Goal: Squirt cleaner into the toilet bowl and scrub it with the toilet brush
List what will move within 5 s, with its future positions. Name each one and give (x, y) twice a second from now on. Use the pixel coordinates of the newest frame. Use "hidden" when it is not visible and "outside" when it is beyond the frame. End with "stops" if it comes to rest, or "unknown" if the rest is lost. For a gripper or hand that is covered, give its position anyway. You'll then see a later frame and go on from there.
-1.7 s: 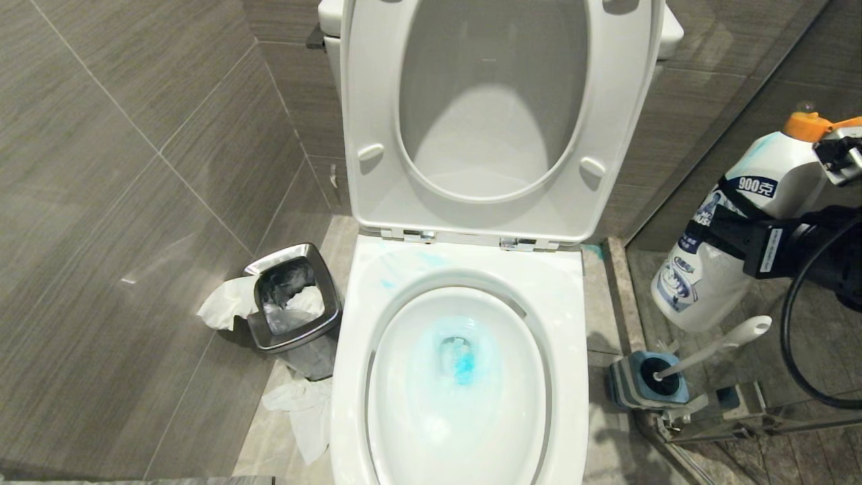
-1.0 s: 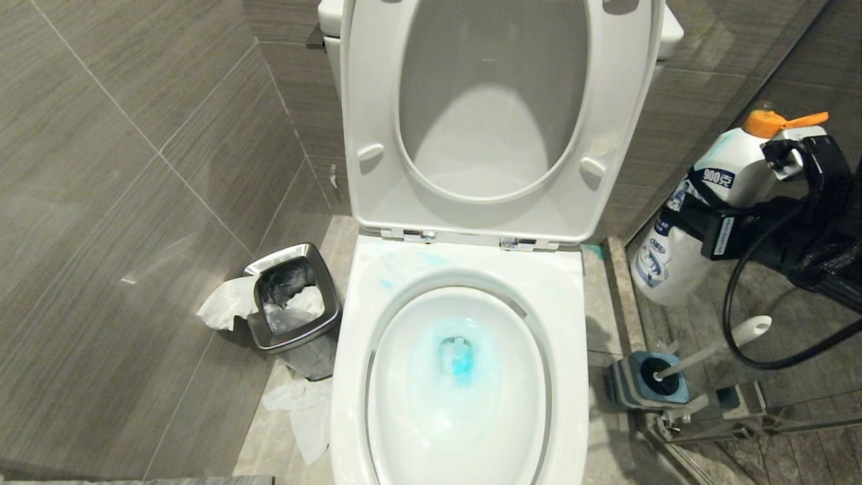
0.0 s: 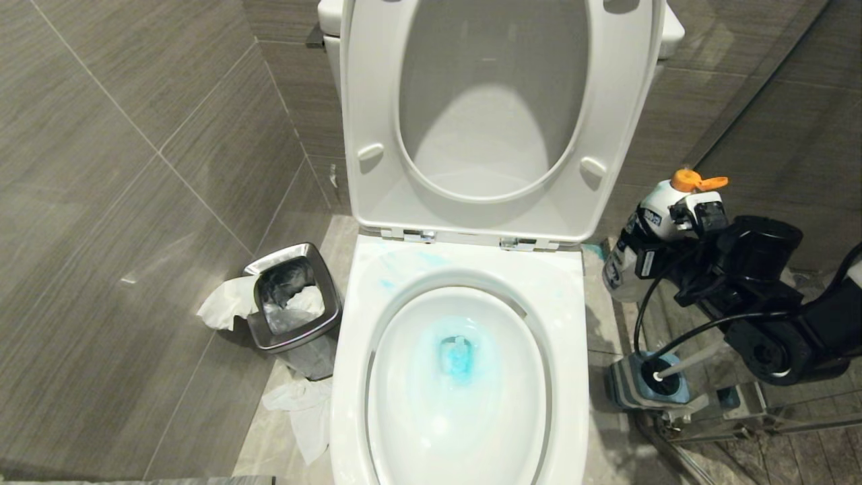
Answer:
white cleaner bottle with orange cap: (648, 236) (632, 240) (616, 244) (613, 243) (612, 243) (613, 243) (613, 240) (620, 236) (629, 230) hidden (642, 221)
toilet brush with white handle and dark bristles: (699, 356) (699, 356) (699, 356) (699, 356) (699, 355) (702, 354) (714, 348) (734, 343) (762, 341) (779, 331) (780, 330)
robot's right gripper: (655, 235) (634, 243) (614, 245) (608, 245) (606, 245) (606, 245) (604, 243) (611, 237) (616, 223) (619, 207) (624, 210)

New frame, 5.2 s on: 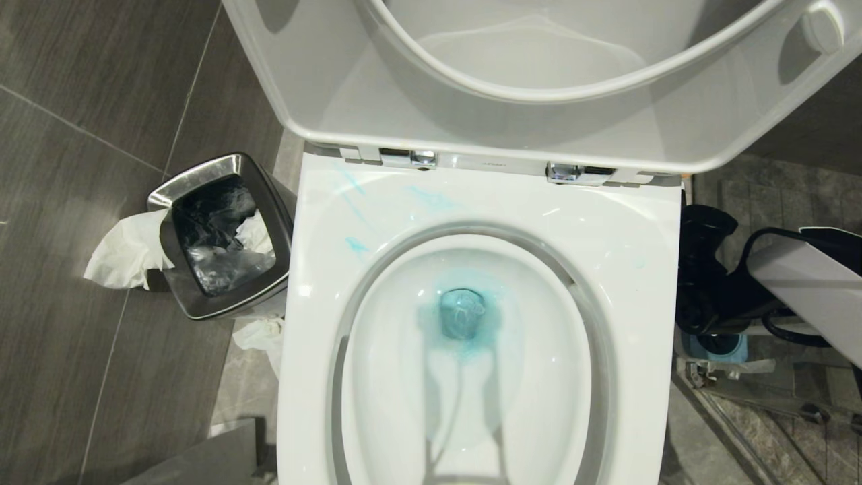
robot's right gripper: (625, 212) (629, 210) (631, 211) (631, 213) (627, 212) (625, 216) (623, 221) (618, 218) (618, 217) (629, 234) (657, 237)

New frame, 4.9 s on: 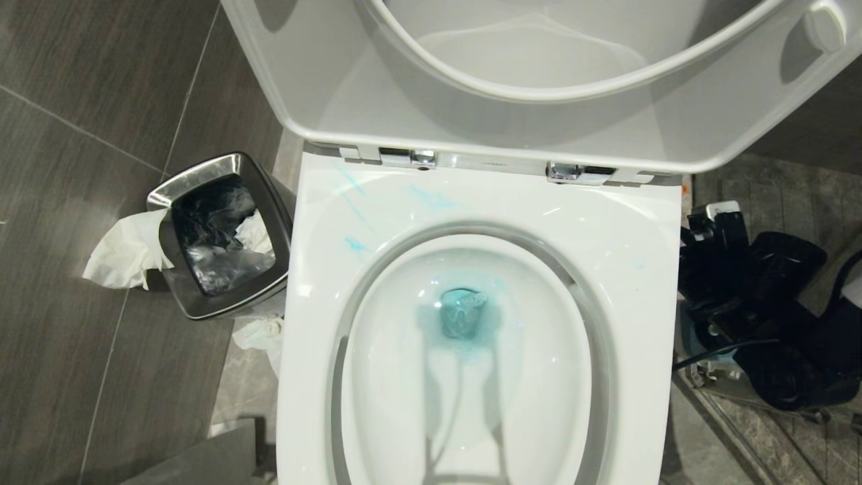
robot's right gripper: (652, 238) (689, 228) (712, 222) (748, 209) (805, 149) (849, 152) outside outside outside outside (860, 472)

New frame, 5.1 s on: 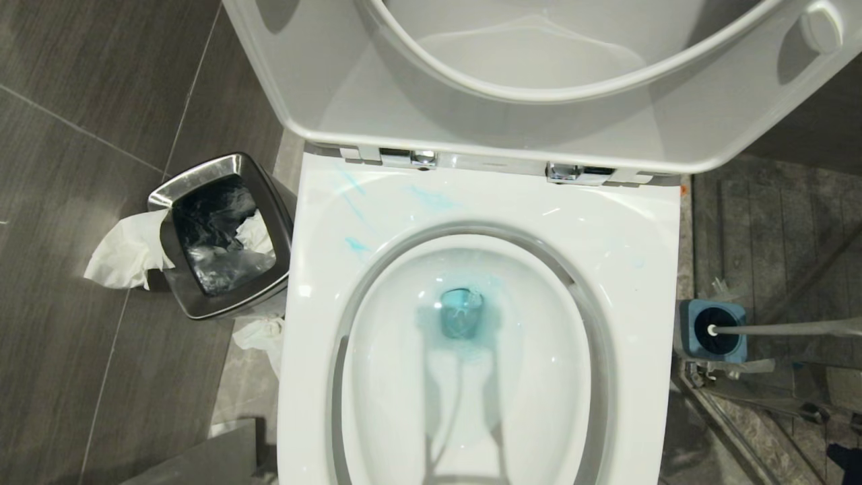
toilet brush with white handle and dark bristles: (781, 330) (781, 330) (781, 330) (781, 329) (781, 328) (781, 325) (780, 321) (779, 317) (779, 316) (779, 316) (772, 282)
robot's right gripper: (851, 459) (832, 389) (836, 375) (832, 364) (819, 337) (812, 322) (811, 304) (818, 285) (823, 295) (825, 293) (825, 307)

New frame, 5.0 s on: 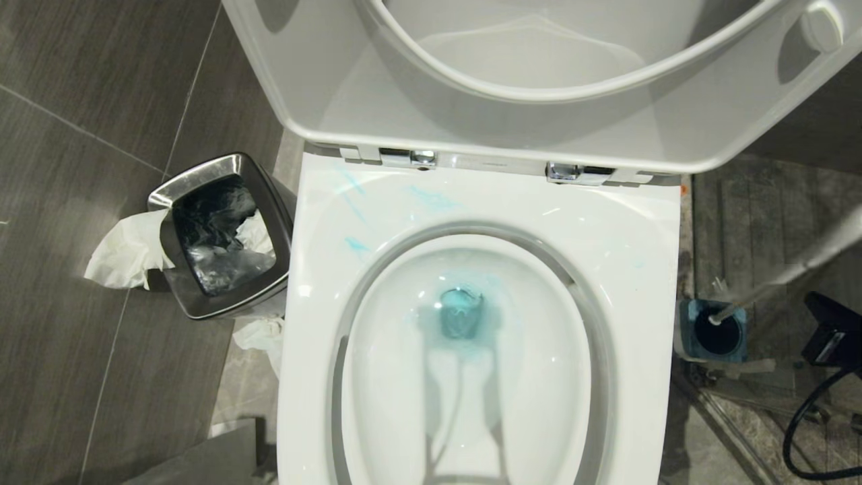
toilet brush with white handle and dark bristles: (772, 282) (780, 329) (780, 329) (780, 329) (780, 329) (780, 327) (780, 326) (780, 325) (783, 326) (787, 327) (793, 329)
robot's right gripper: (825, 307) (826, 322) (826, 350) (852, 375) outside (840, 347) (836, 325) (836, 320) (838, 317) (832, 325) (835, 333)

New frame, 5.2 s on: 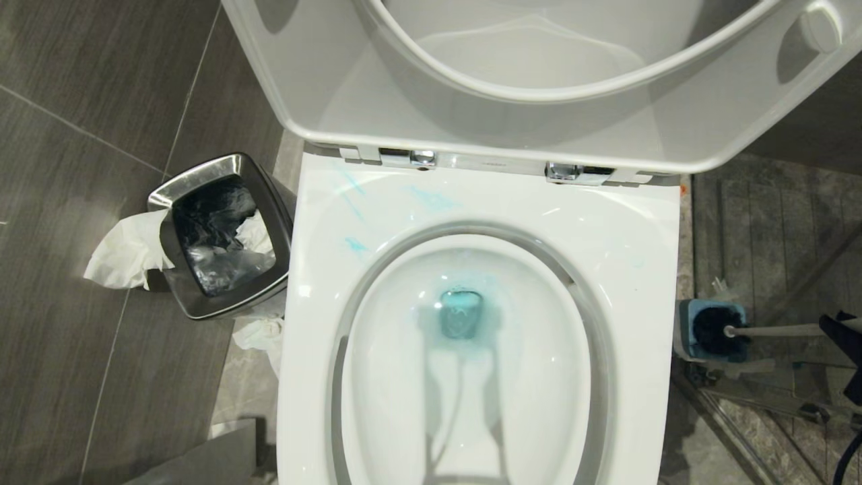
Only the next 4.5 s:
white cleaner bottle with orange cap: (645, 226) (645, 226) (645, 226) (645, 226) (631, 234) (607, 248) (588, 263) (576, 279) (566, 295) (560, 314)
toilet brush with white handle and dark bristles: (797, 330) (810, 328) (820, 308) (833, 304) (851, 298) (861, 273) (861, 247) (837, 254) (788, 255) (718, 202)
robot's right gripper: (845, 333) outside outside outside outside outside outside outside outside (839, 117)

